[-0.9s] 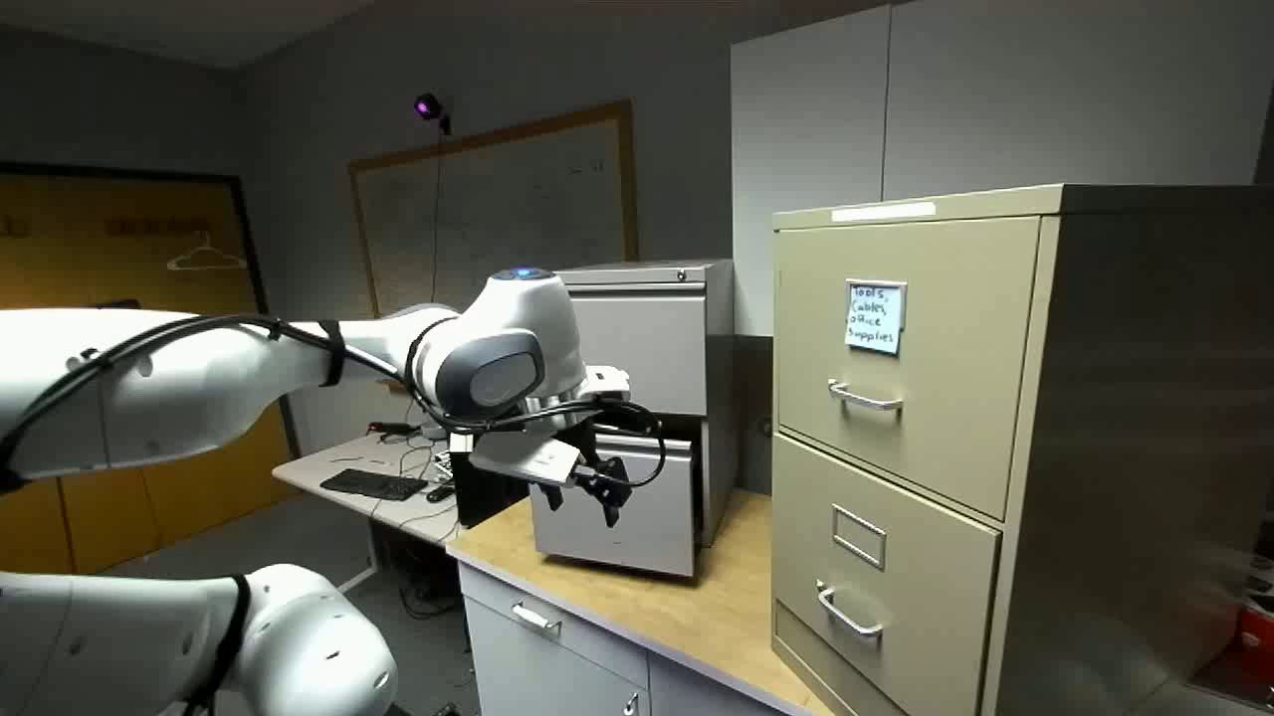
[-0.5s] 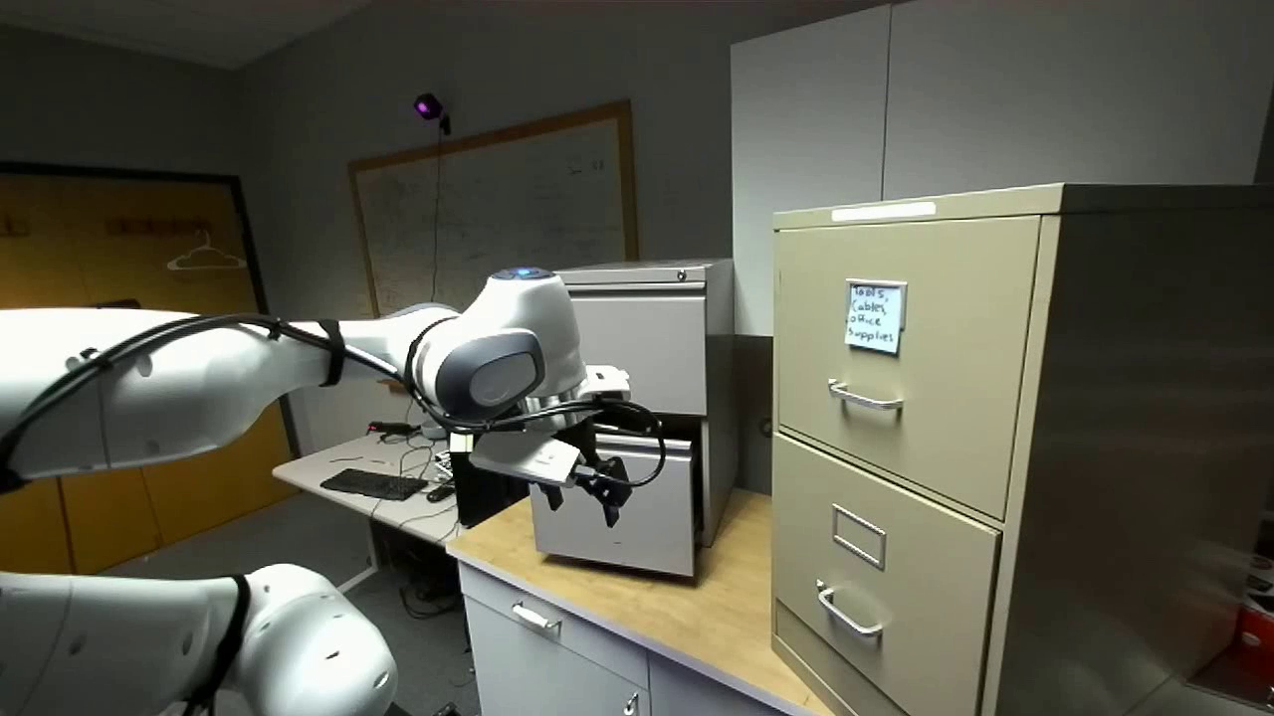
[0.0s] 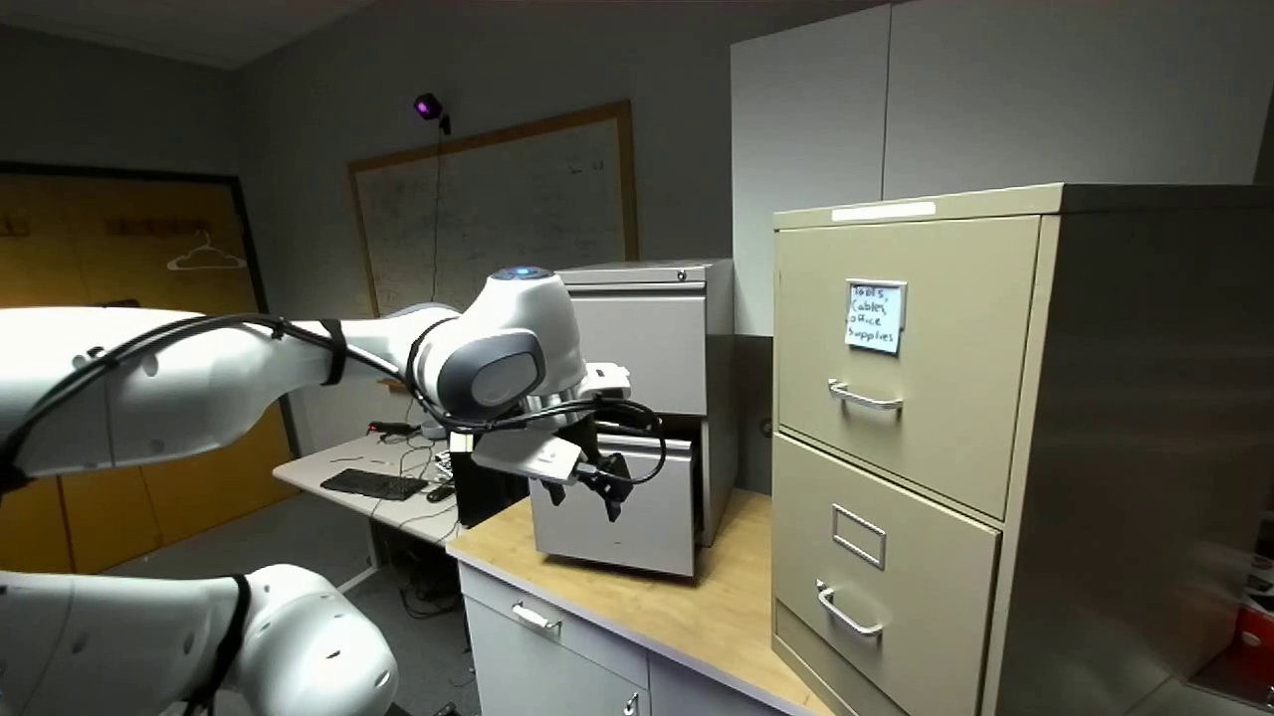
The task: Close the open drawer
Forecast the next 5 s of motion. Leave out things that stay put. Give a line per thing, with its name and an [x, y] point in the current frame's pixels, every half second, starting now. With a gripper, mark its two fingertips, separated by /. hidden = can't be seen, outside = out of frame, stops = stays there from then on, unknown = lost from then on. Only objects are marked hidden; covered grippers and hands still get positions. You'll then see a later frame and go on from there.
gripper: [614, 517]/[562, 503] [598, 488]/[549, 476] [576, 471]/[541, 465] [557, 459]/[549, 457] [560, 463]/[560, 463] [569, 437]/[569, 437] [577, 423]/[576, 423] [597, 390]/[597, 390] [622, 415]/[622, 415] [634, 441]/[634, 441] [640, 497]/[640, 497]

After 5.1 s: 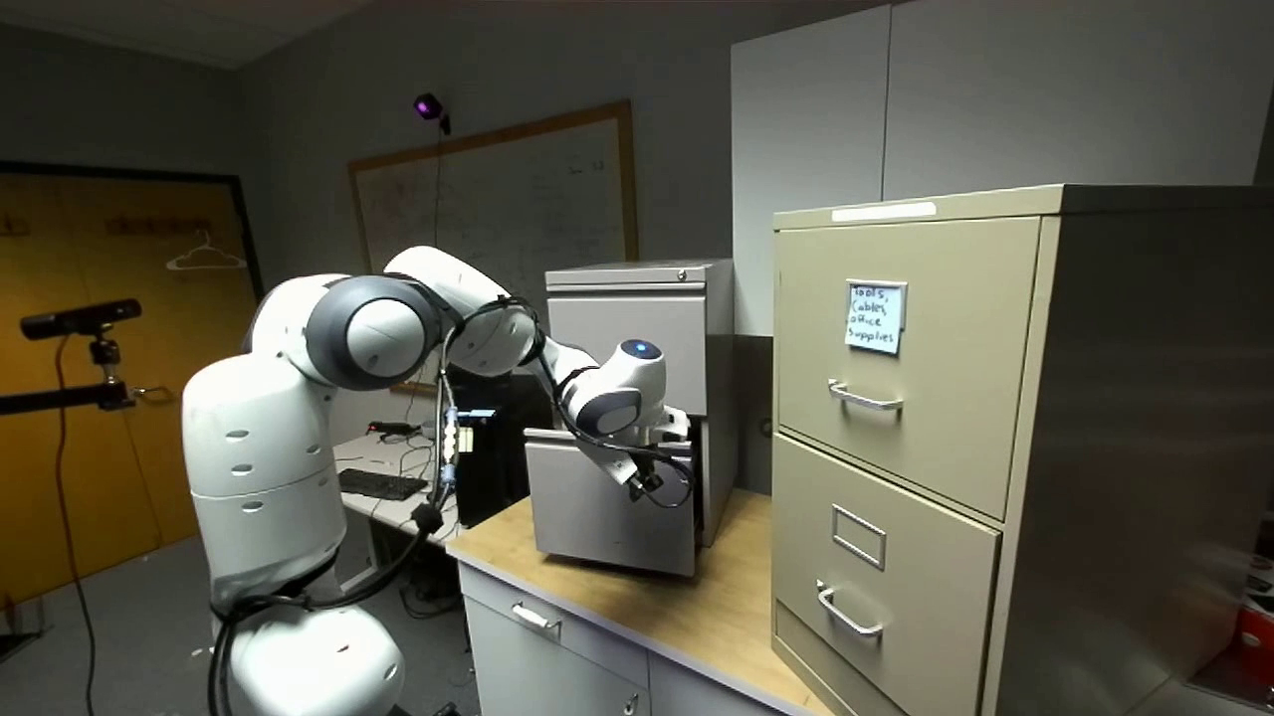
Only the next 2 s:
gray metal drawer: [613, 501] [613, 501] [618, 494] [623, 486] [627, 479]
gripper: [636, 498]/[636, 498] [612, 469]/[612, 469] [613, 462]/[613, 462] [609, 445]/[609, 445] [608, 431]/[608, 431]

